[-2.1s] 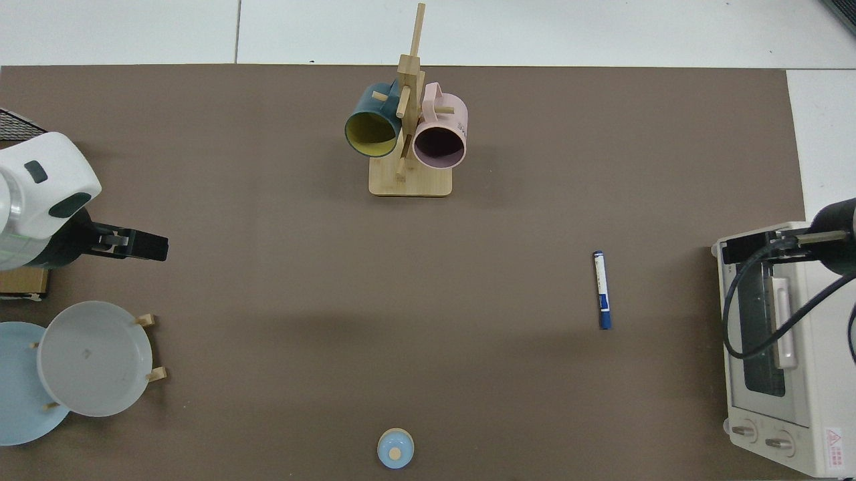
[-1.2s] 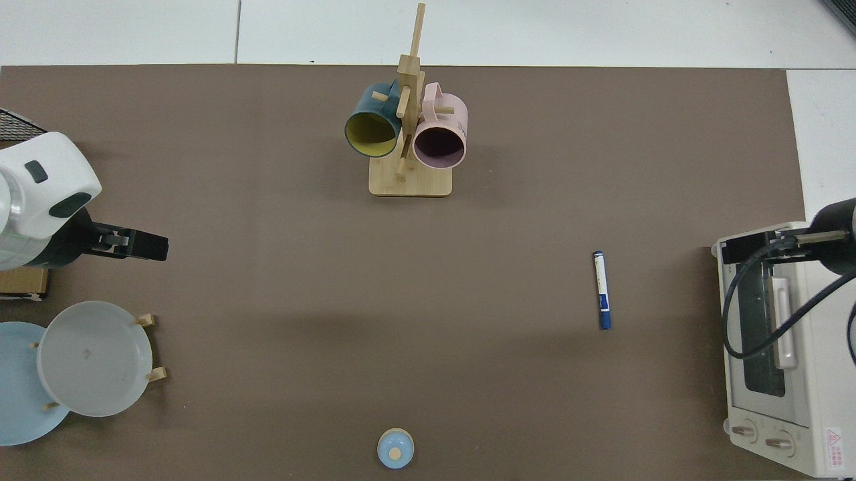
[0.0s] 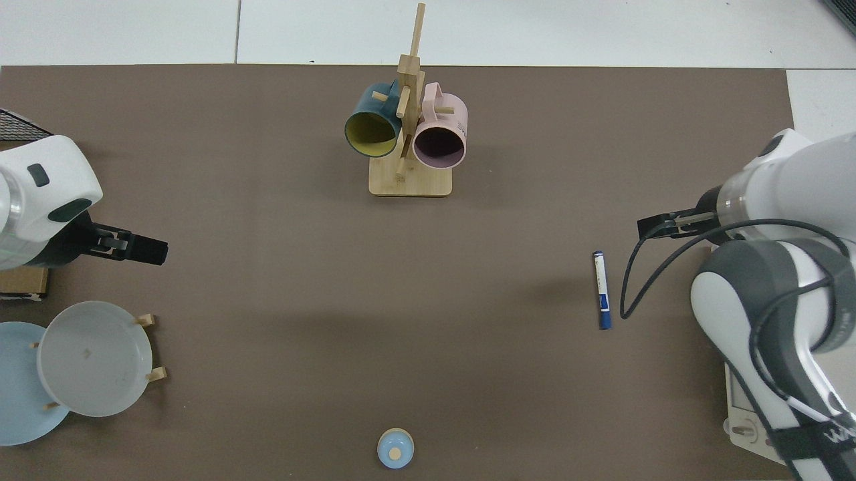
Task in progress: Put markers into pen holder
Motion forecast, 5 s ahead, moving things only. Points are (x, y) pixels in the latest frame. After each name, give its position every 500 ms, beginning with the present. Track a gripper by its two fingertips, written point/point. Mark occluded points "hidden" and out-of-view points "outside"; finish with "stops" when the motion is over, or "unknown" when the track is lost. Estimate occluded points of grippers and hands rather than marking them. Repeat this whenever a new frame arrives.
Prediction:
blue and white marker: (602, 290) (602, 290) (602, 290) (602, 290) (600, 282) (587, 266) (531, 255) (455, 246) (405, 240) (375, 241) (361, 251)
robot's left gripper: (161, 256)/(96, 240) (158, 261)/(98, 235) (157, 268)/(105, 229) (151, 274)/(117, 219) (150, 256)/(136, 191) (166, 263)/(168, 197) (200, 290)/(206, 225) (268, 318)/(268, 253) (323, 337)/(312, 273) (333, 329)/(318, 264) (337, 311)/(315, 247)
robot's right gripper: (675, 228)/(621, 235) (646, 260)/(597, 264) (632, 267)/(587, 271) (614, 270)/(592, 272) (606, 266)/(598, 267) (581, 236)/(572, 234) (527, 238)/(520, 232) (461, 236)/(455, 228) (429, 229)/(425, 219) (393, 243)/(390, 233) (379, 257)/(376, 247)

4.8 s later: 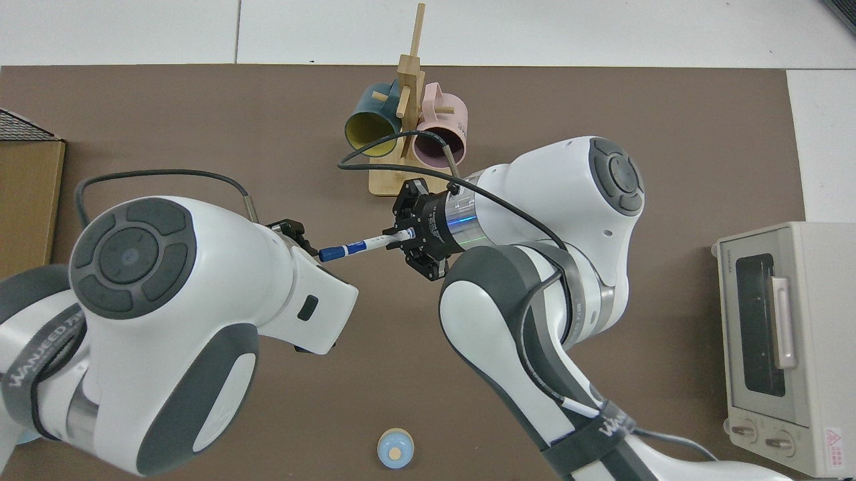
blue and white marker: (366, 244) (352, 261) (353, 262) (352, 270) (324, 276) (277, 278) (183, 274) (73, 267) hidden hidden hidden
robot's left gripper: (330, 320)/(312, 256) (339, 310)/(317, 249) (336, 303)/(322, 265) (327, 286)/(322, 274) (323, 293)/(318, 281) (237, 298)/(232, 287) (85, 286)/(82, 274) outside outside outside outside
robot's right gripper: (389, 247)/(387, 236) (375, 262)/(372, 252) (379, 262)/(376, 252) (379, 269)/(375, 258) (399, 283)/(382, 230) (476, 254)/(441, 207) (600, 218)/(546, 194) (684, 190)/(618, 193) (758, 217)/(688, 223) (817, 230)/(745, 239) (806, 235)/(736, 243)

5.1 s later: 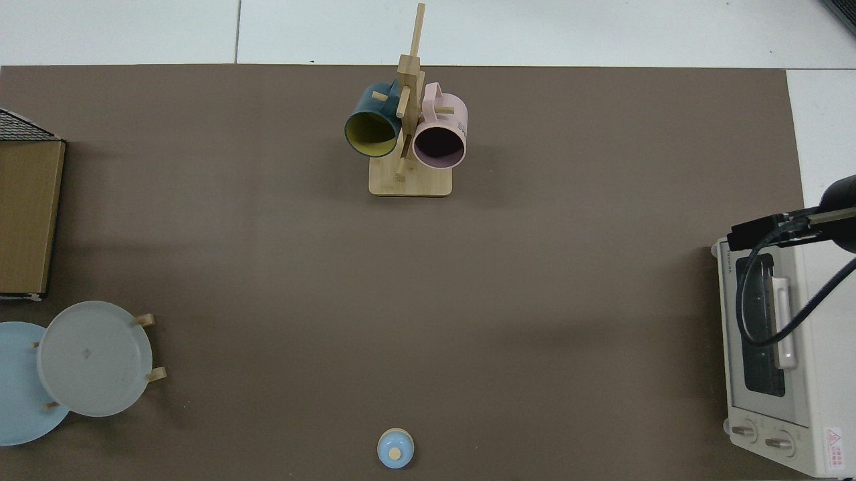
robot's left gripper: outside outside outside outside outside (45, 249)/(32, 186) (162, 250)/(118, 204) (192, 241)/(134, 218) (202, 243)/(141, 232) (189, 255)/(123, 248) (146, 248)/(78, 242)

